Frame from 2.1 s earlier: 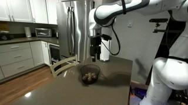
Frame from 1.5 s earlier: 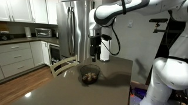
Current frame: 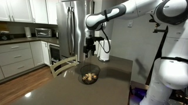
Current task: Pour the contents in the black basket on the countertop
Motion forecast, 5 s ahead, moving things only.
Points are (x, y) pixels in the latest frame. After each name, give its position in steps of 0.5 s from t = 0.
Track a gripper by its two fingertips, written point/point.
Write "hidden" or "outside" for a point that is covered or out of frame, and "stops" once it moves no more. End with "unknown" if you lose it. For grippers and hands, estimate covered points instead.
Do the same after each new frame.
black wire basket: (90, 74) (90, 74) (90, 74) (90, 74) (90, 74) (90, 74) (90, 75) (88, 75) (89, 75) (89, 73) (90, 70)
gold wrapped candy: (84, 78) (84, 78) (84, 78) (84, 78) (84, 78) (84, 78) (84, 78) (82, 79) (85, 79) (85, 77) (87, 75)
gold wrapped candy: (87, 76) (87, 76) (87, 76) (87, 76) (87, 76) (87, 76) (86, 76) (85, 77) (87, 76) (87, 74) (88, 71)
gold wrapped candy: (90, 77) (90, 77) (90, 77) (90, 77) (90, 77) (90, 77) (90, 77) (88, 78) (86, 83) (85, 82) (87, 78)
gold wrapped candy: (93, 75) (93, 75) (93, 75) (93, 75) (93, 75) (93, 75) (93, 75) (92, 76) (91, 76) (92, 73) (93, 71)
gripper: (93, 56)/(87, 58) (93, 61)/(87, 63) (95, 62)/(90, 65) (98, 62)/(93, 64) (97, 65)/(92, 66) (98, 67)/(93, 69) (98, 70)/(94, 71) (97, 72)/(95, 72) (95, 72)/(95, 72) (95, 69)/(95, 69) (96, 65)/(96, 65)

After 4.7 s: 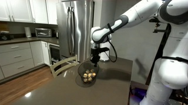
black wire basket: (88, 72) (91, 69) (100, 66) (109, 62) (111, 60) (110, 58) (110, 58) (111, 56) (112, 55) (108, 56) (101, 56)
gold wrapped candy: (90, 76) (92, 76) (101, 72) (110, 67) (112, 65) (100, 75) (93, 82) stops
gold wrapped candy: (85, 76) (88, 74) (98, 70) (108, 65) (110, 63) (99, 72) (92, 77) stops
gold wrapped candy: (88, 72) (89, 71) (98, 67) (108, 63) (110, 61) (103, 69) (94, 74) (90, 75) stops
gold wrapped candy: (90, 75) (92, 73) (101, 69) (109, 65) (111, 62) (110, 61) (99, 69) (93, 74) stops
gold wrapped candy: (85, 80) (89, 77) (98, 72) (108, 67) (111, 64) (109, 63) (102, 72) (98, 77) (98, 78) stops
gold wrapped candy: (92, 71) (94, 70) (102, 66) (110, 62) (112, 61) (111, 60) (110, 60) (108, 64) (101, 72) (96, 75) (96, 75)
gold wrapped candy: (94, 74) (96, 74) (103, 69) (112, 65) (113, 62) (112, 62) (111, 61) (110, 62) (108, 75) (107, 86) (107, 86)
gripper: (96, 67)/(95, 67) (98, 64)/(98, 64) (105, 59)/(105, 59) (114, 54)/(113, 54) (114, 52)/(114, 52) (111, 50)/(111, 50) (111, 49)/(111, 49) (112, 48)/(112, 48) (113, 46)/(113, 47) (110, 47)/(110, 47) (106, 49)/(105, 49)

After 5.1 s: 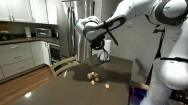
black wire basket: (99, 57) (92, 56) (89, 59) (86, 62) (87, 65) (88, 68) (84, 69) (82, 69) (80, 70) (80, 72) (79, 73)
gripper: (104, 49)/(104, 50) (100, 52)/(99, 52) (96, 55)/(95, 55) (93, 59)/(93, 59) (93, 62)/(93, 62) (93, 63)/(93, 63) (90, 64)/(89, 64) (87, 65)/(87, 65) (86, 65)/(86, 65) (86, 67)/(86, 67) (85, 68)/(85, 68)

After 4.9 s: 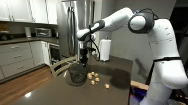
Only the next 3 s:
gripper: (85, 67)/(85, 68) (84, 68)/(84, 68) (85, 68)/(83, 69) (85, 67)/(82, 68) (86, 64)/(81, 65) (88, 61)/(83, 63) (89, 60)/(83, 64)

